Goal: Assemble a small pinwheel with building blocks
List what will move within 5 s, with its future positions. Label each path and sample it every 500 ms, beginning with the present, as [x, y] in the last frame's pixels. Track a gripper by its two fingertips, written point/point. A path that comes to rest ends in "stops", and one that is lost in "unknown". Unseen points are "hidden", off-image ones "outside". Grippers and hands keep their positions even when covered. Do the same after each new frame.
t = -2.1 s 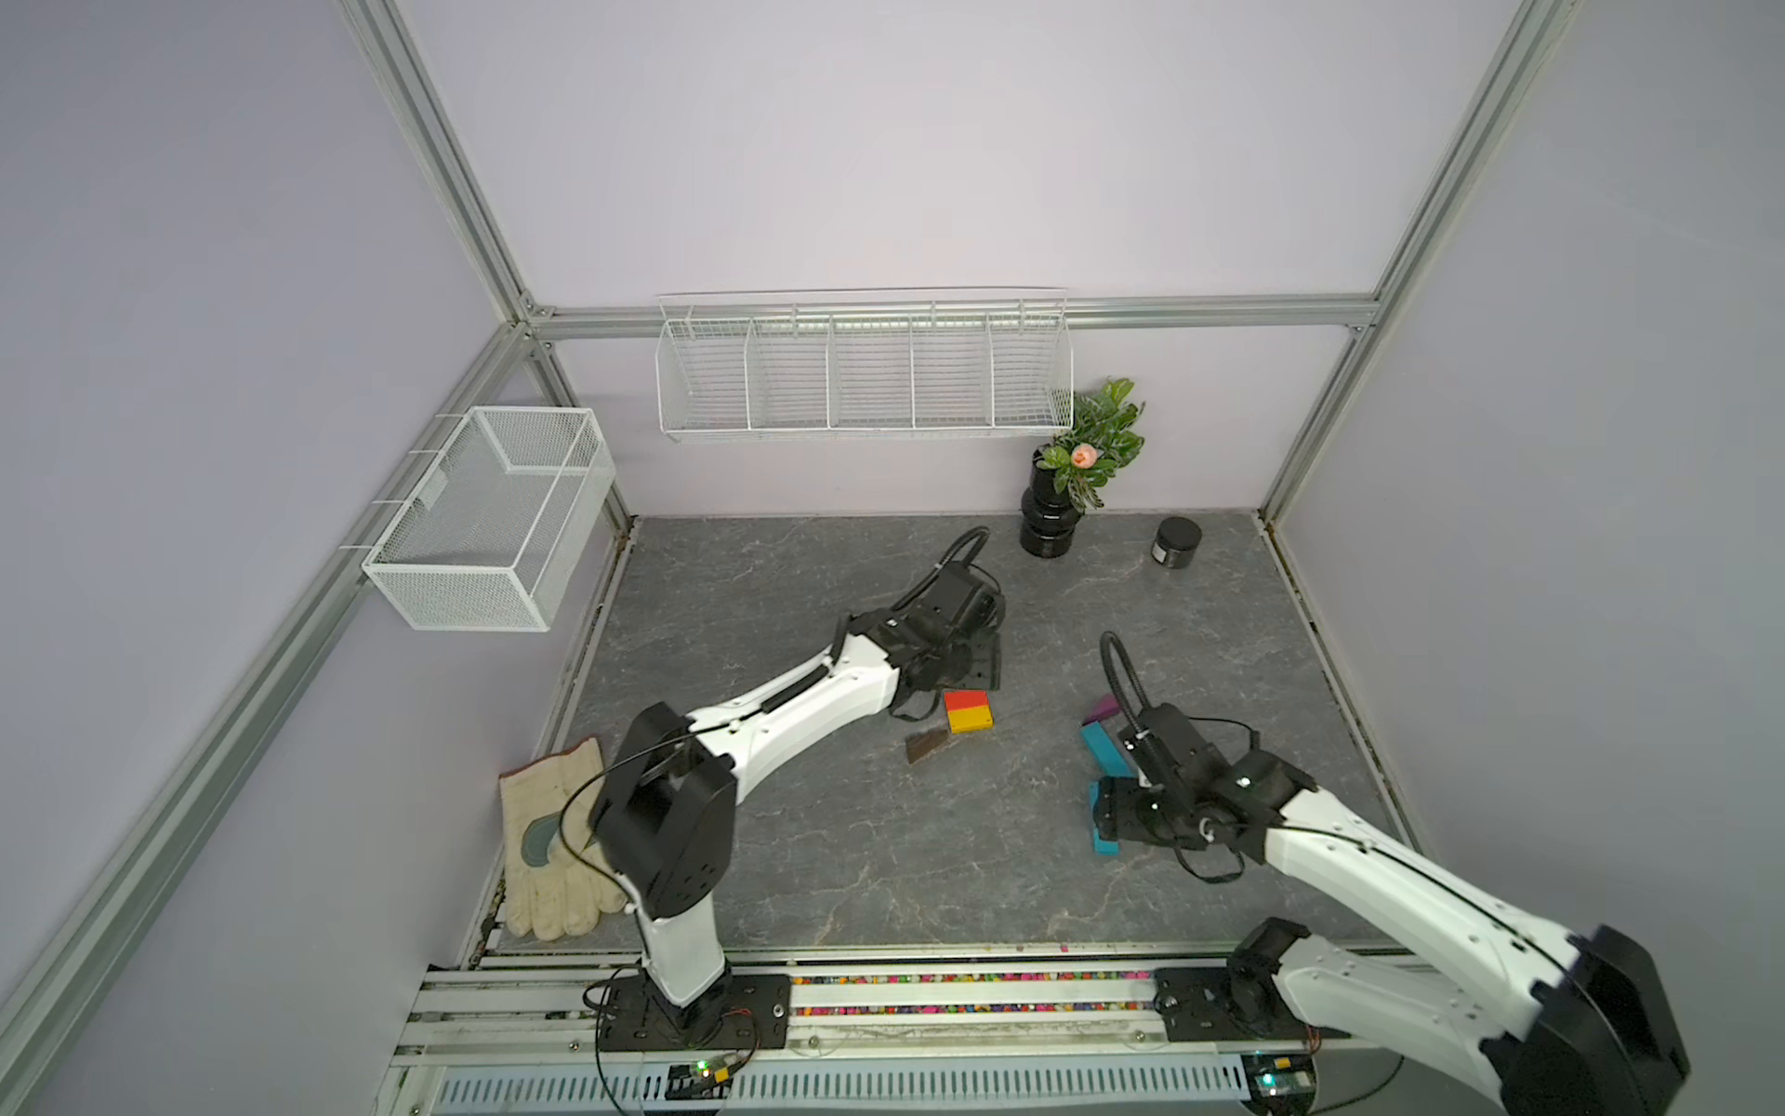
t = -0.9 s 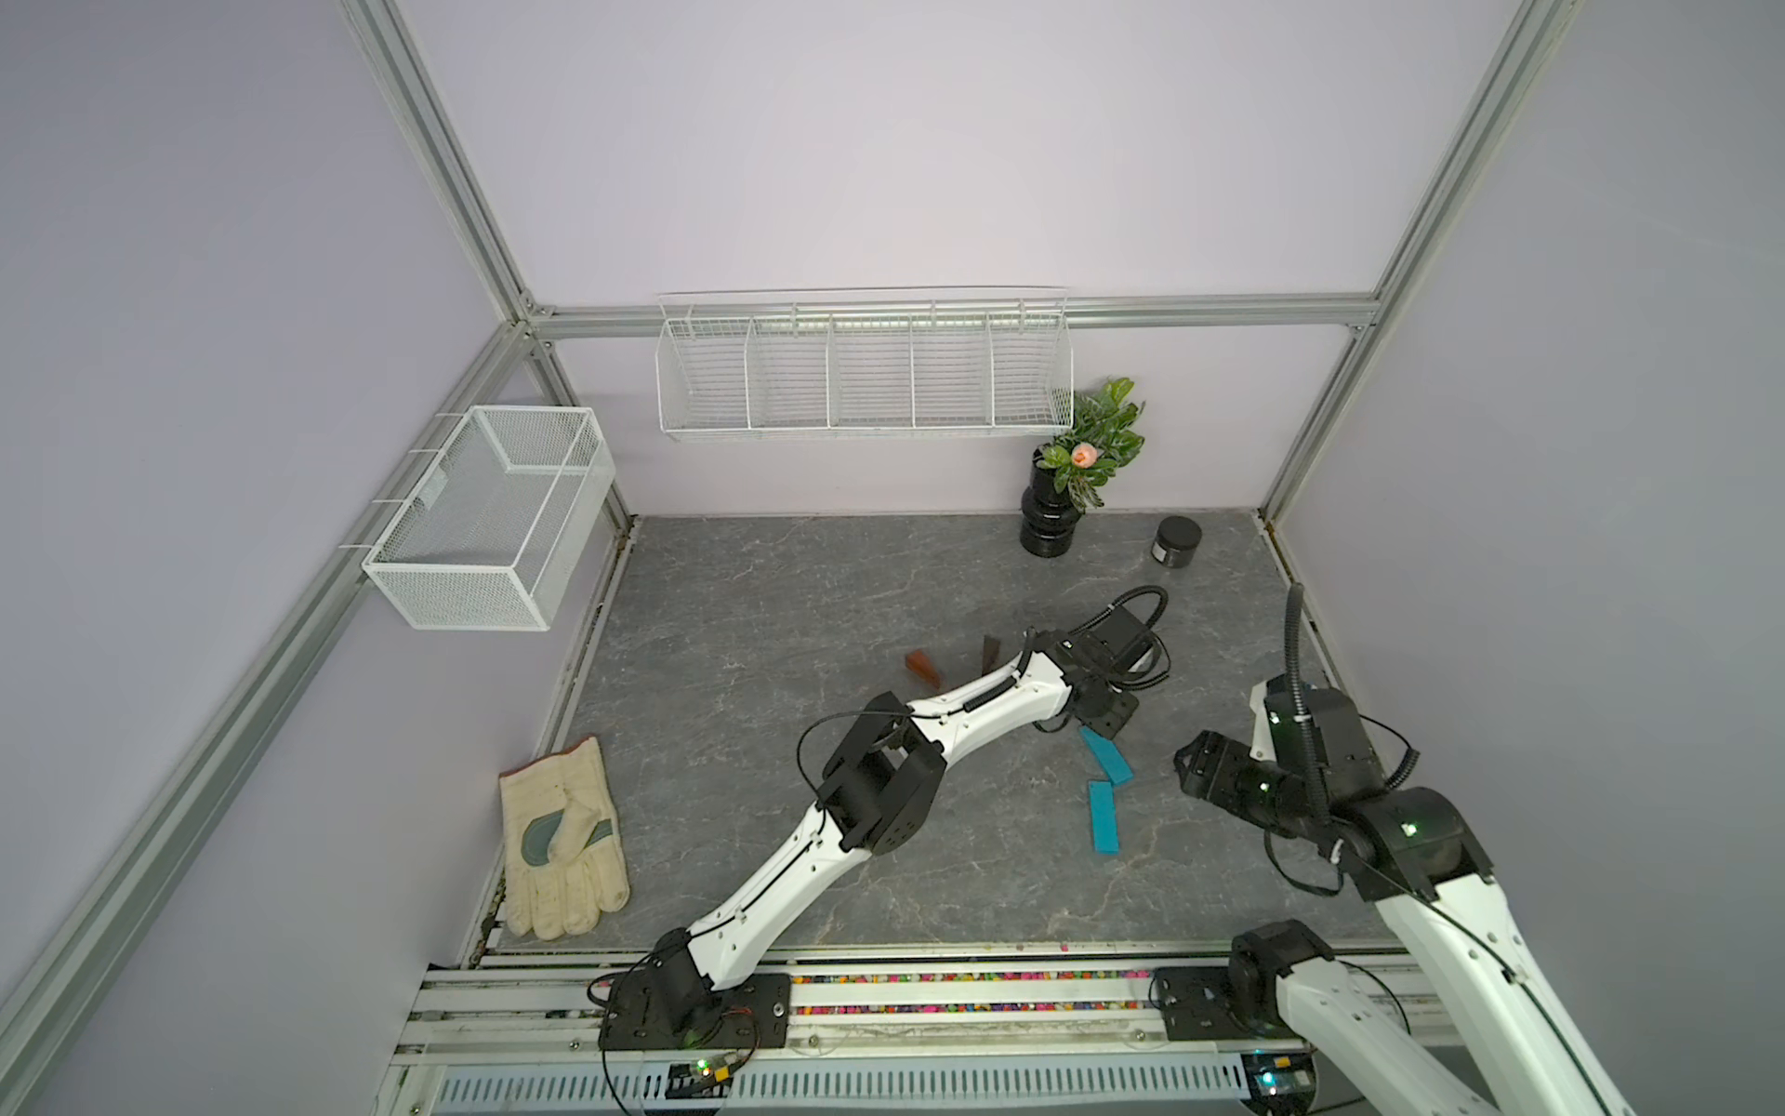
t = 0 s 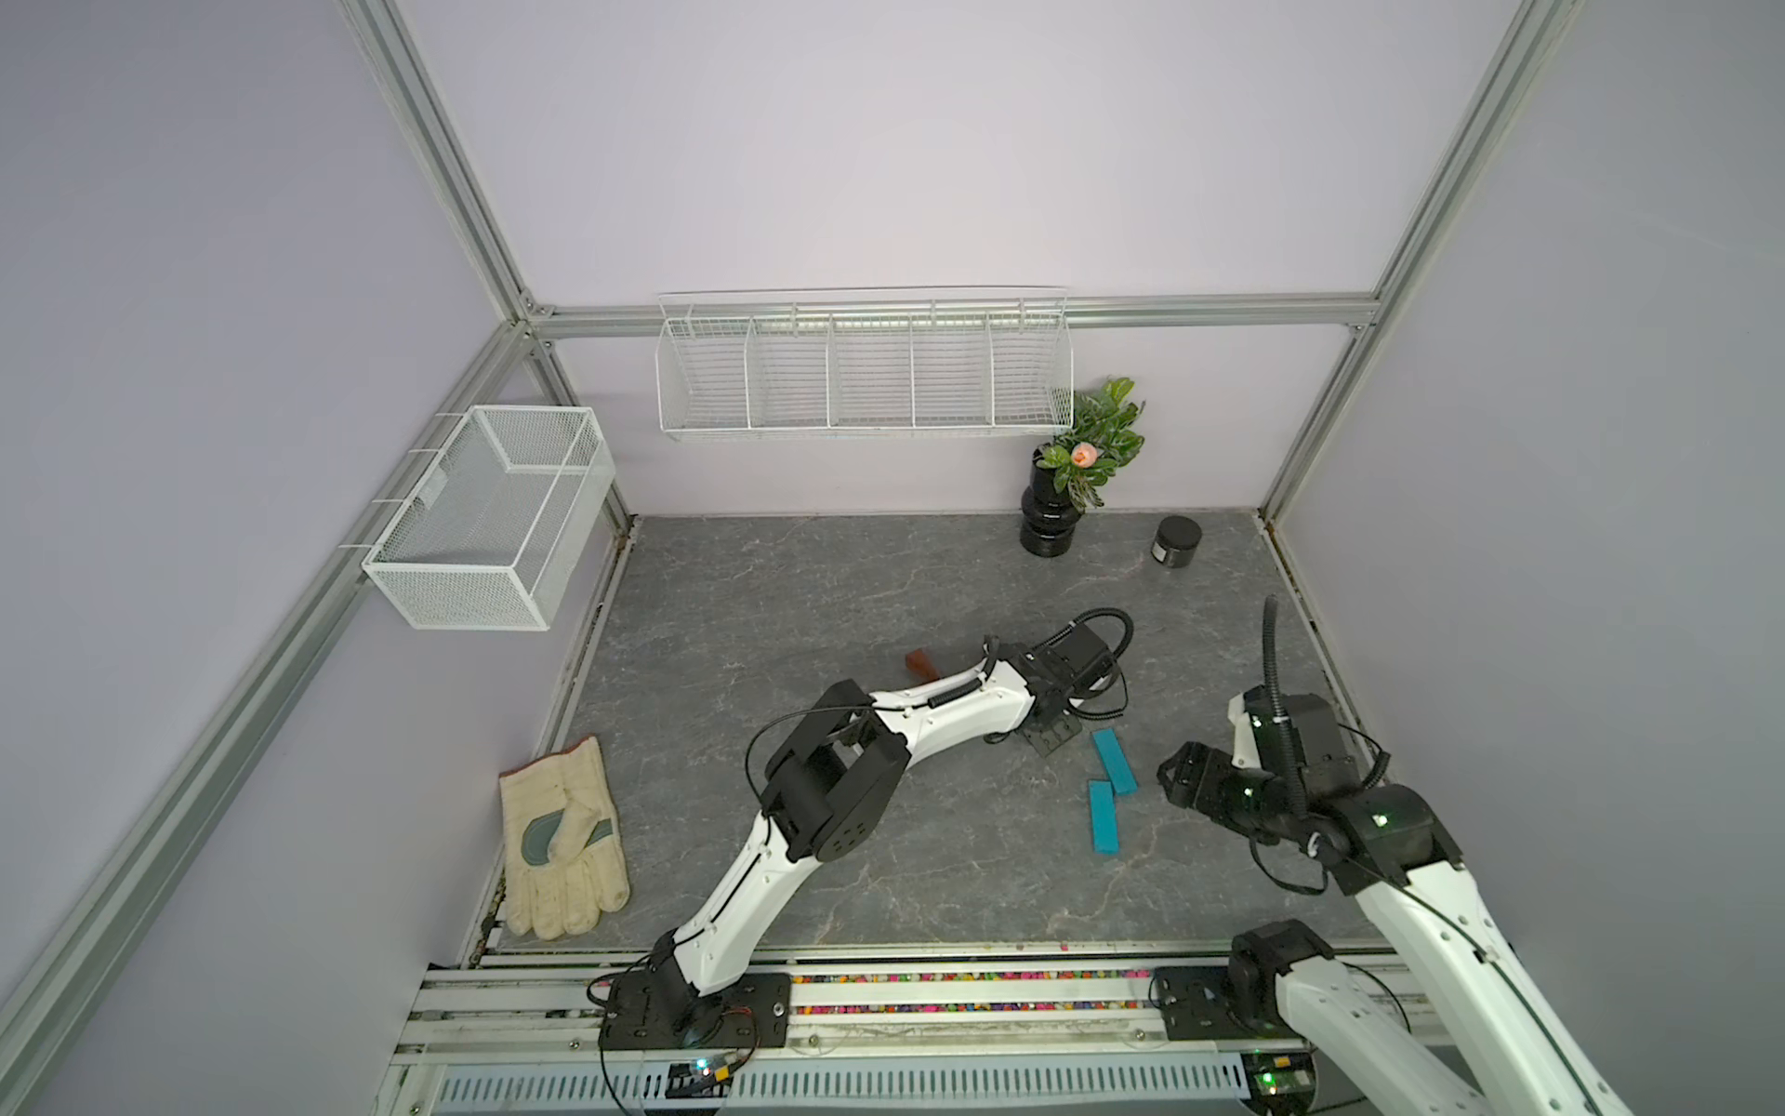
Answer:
robot's left gripper: [1040, 715]/[1046, 724] [1025, 708]/[1037, 724] [1025, 683]/[1050, 708] [953, 666]/[993, 680] [821, 733]/[869, 727] [782, 745]/[828, 732] [794, 753]/[844, 742] stops
robot's right gripper: [1161, 772]/[1212, 796] [1142, 771]/[1196, 790] [1130, 731]/[1187, 740] [1085, 711]/[1133, 687] [1032, 723]/[1057, 683] [1023, 722]/[1036, 693] [1027, 720]/[1034, 704] [1023, 733]/[1029, 719] [1018, 739]/[1031, 711] [1018, 741]/[1038, 704] [1028, 736]/[1051, 701]

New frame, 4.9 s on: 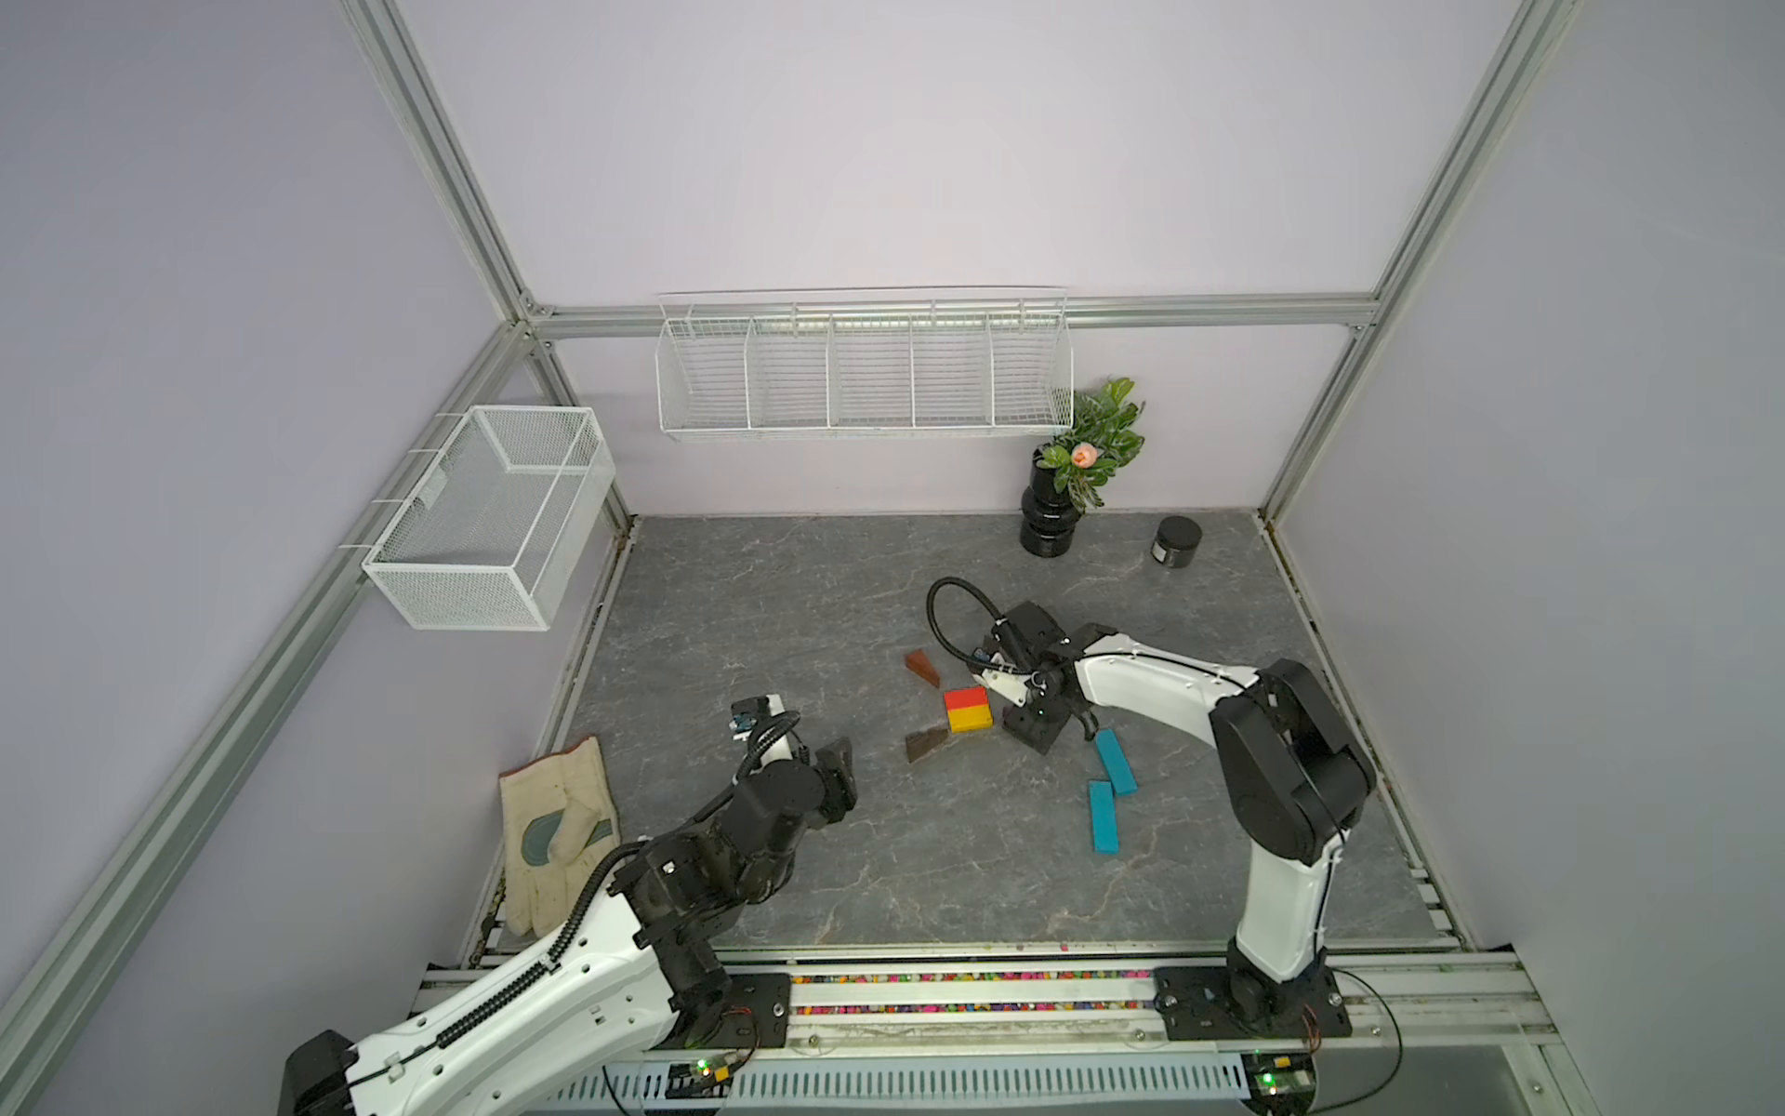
teal rectangular block: [1116, 762] [1116, 762] [1116, 762] [1116, 762] [1116, 762] [1116, 762] hidden hidden [1093, 734] [1031, 769] [997, 780]
robot's right gripper: [1025, 738]/[1047, 703] [1031, 734]/[1055, 700] [1024, 736]/[1050, 704] [1020, 734]/[1045, 706] [1017, 731]/[1041, 705] [1031, 732]/[1067, 701] [1096, 763]/[1145, 756] [1107, 770]/[1138, 770] [1091, 750]/[1112, 749] [1017, 783]/[1038, 782] [980, 788]/[1006, 786]

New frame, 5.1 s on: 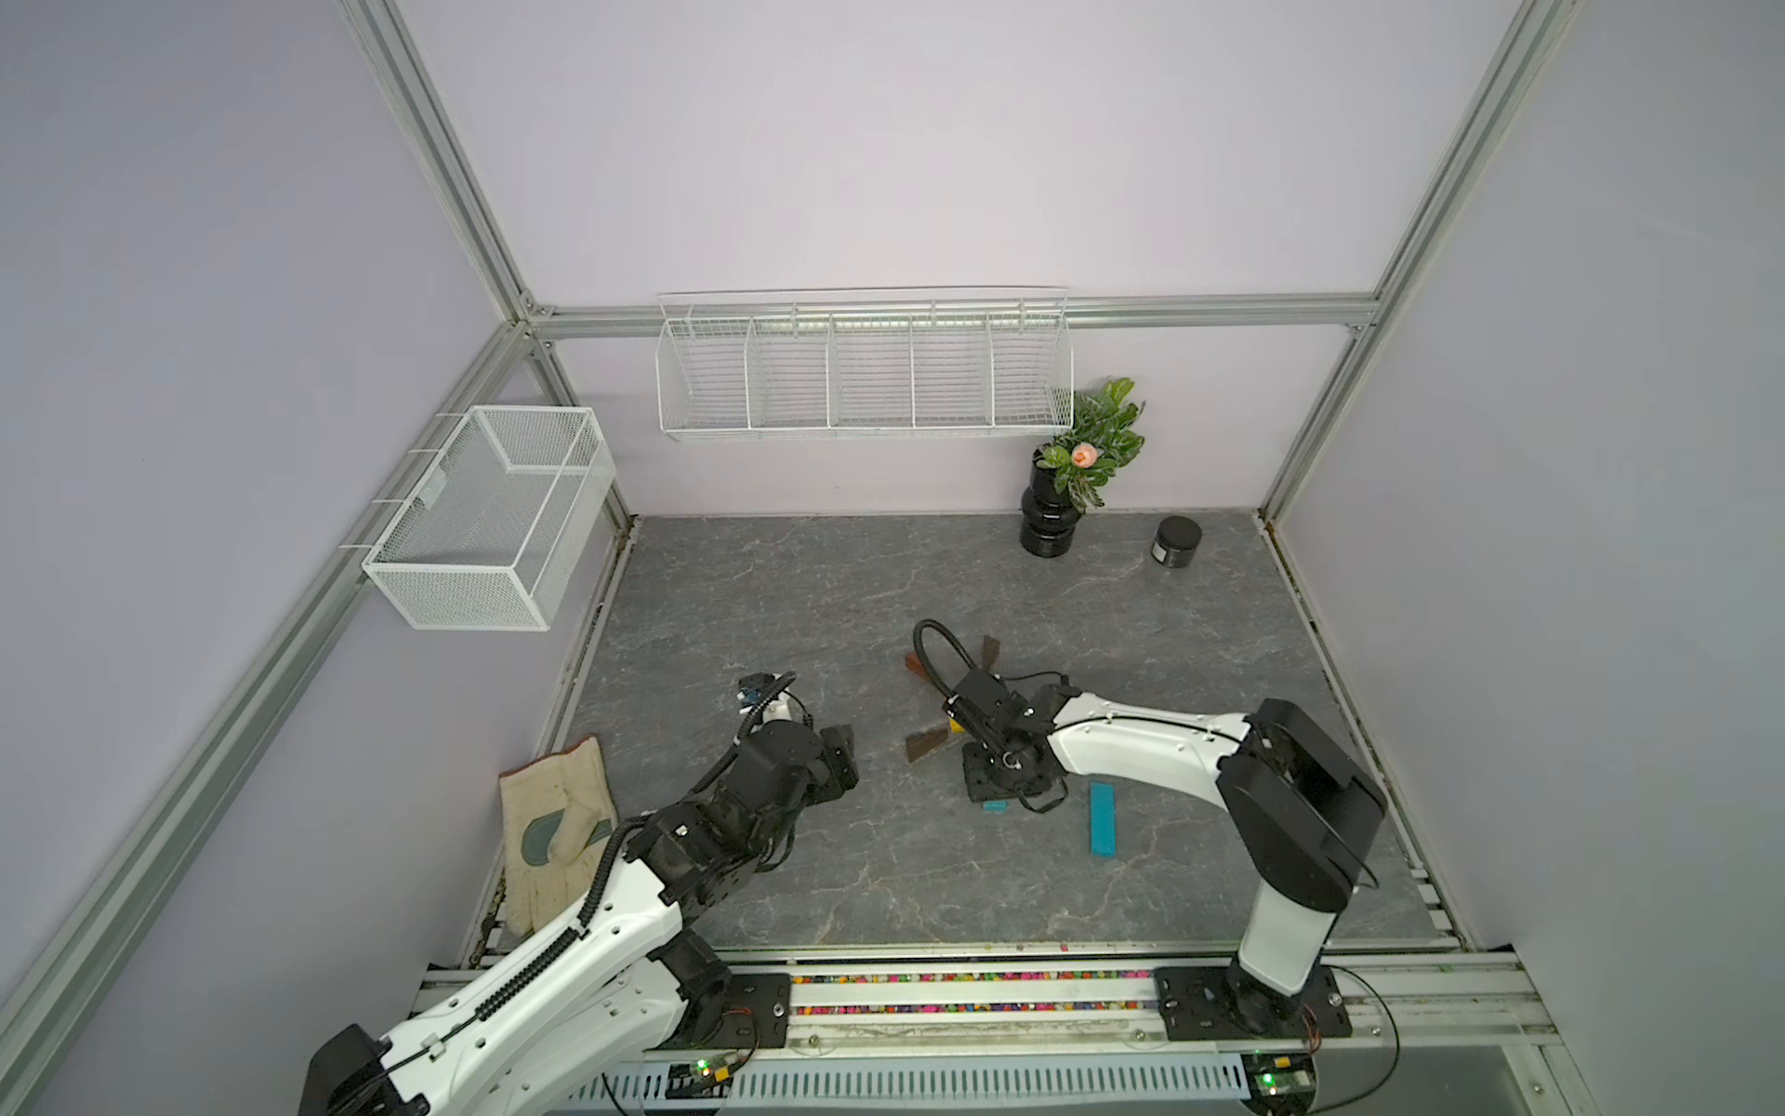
robot's right gripper: [975, 785]/[1006, 783] [964, 757]/[1005, 753] [980, 772]/[1004, 770] [973, 755]/[993, 754] stops

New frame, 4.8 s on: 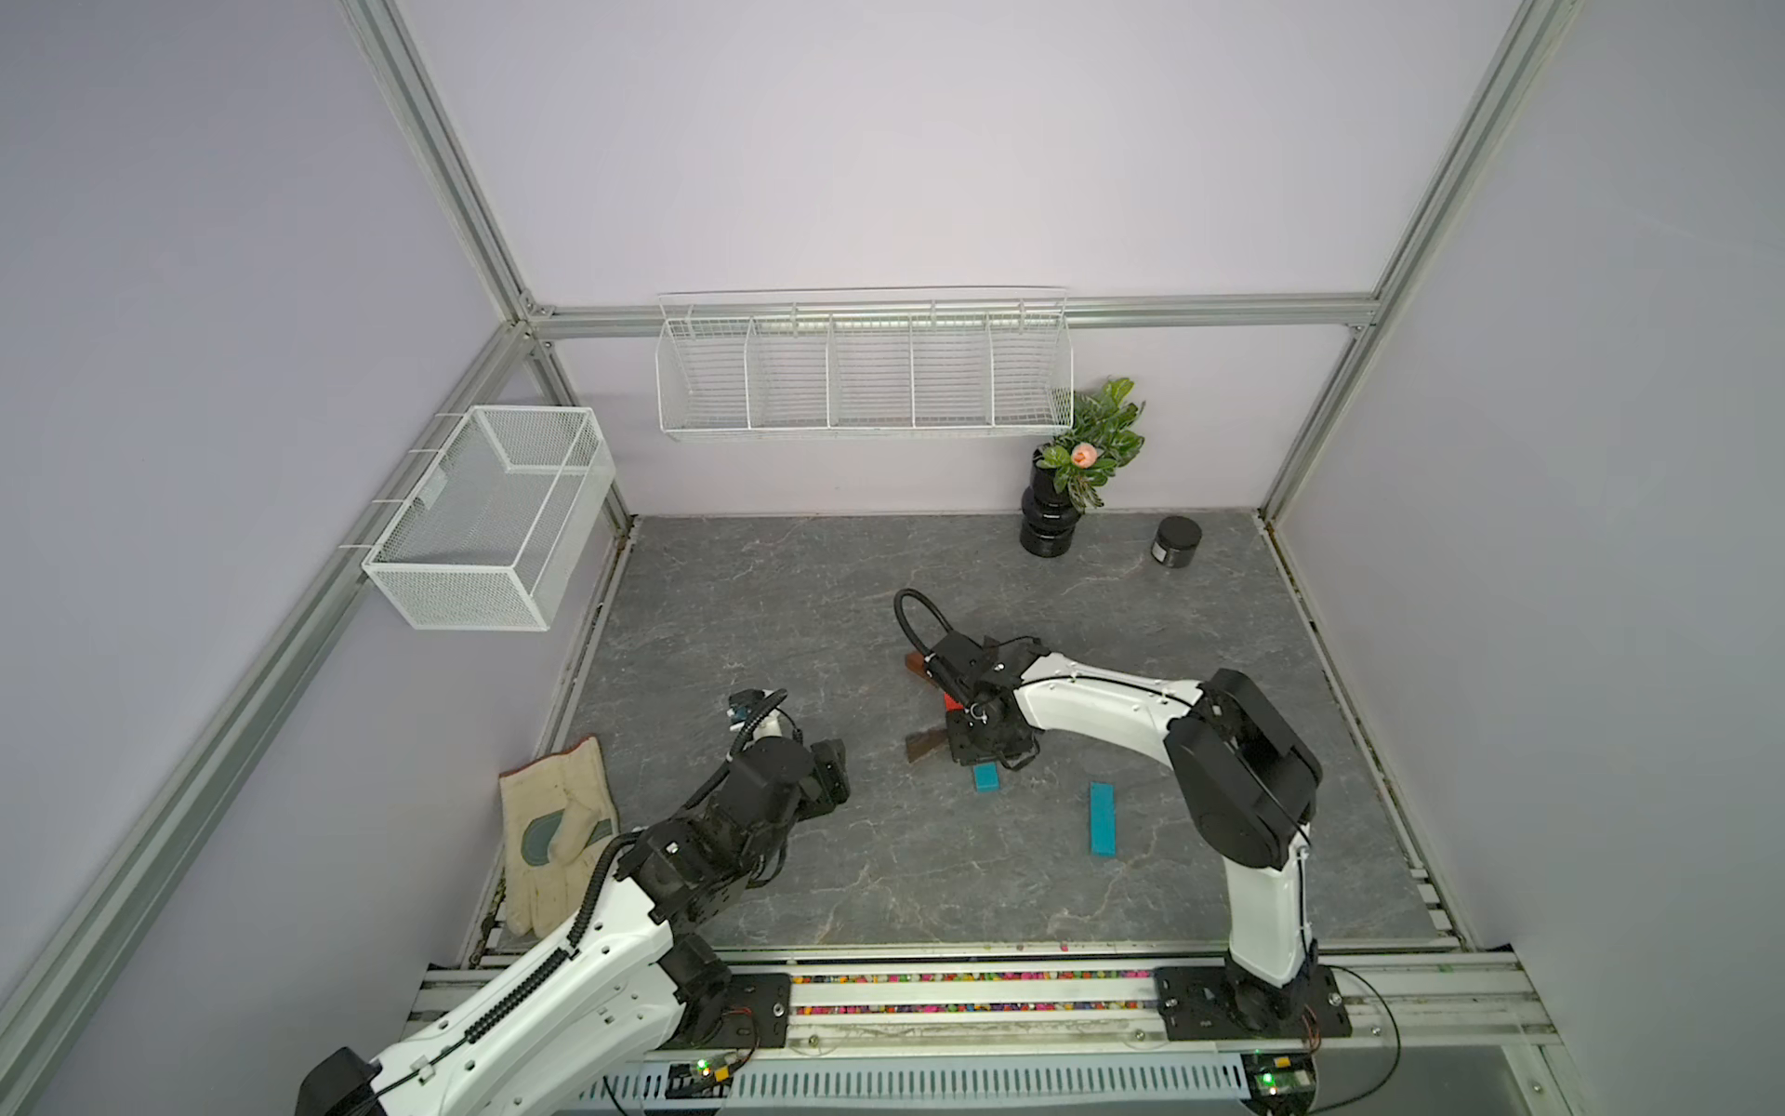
teal rectangular block: [1102, 817] [1102, 817] [1102, 817] [1102, 817] [1103, 819] [1084, 822] [1035, 837] [1005, 845] [1000, 843] stops
robot's right gripper: [968, 752]/[991, 749] [968, 752]/[991, 749] [966, 752]/[993, 748] [1033, 749]/[1074, 750] [1086, 811]/[1125, 816] [1088, 816]/[1110, 819] [1010, 836]/[1031, 834] [976, 834]/[1009, 829] [984, 829]/[1008, 826] [987, 817]/[1008, 815] [978, 810]/[999, 808]

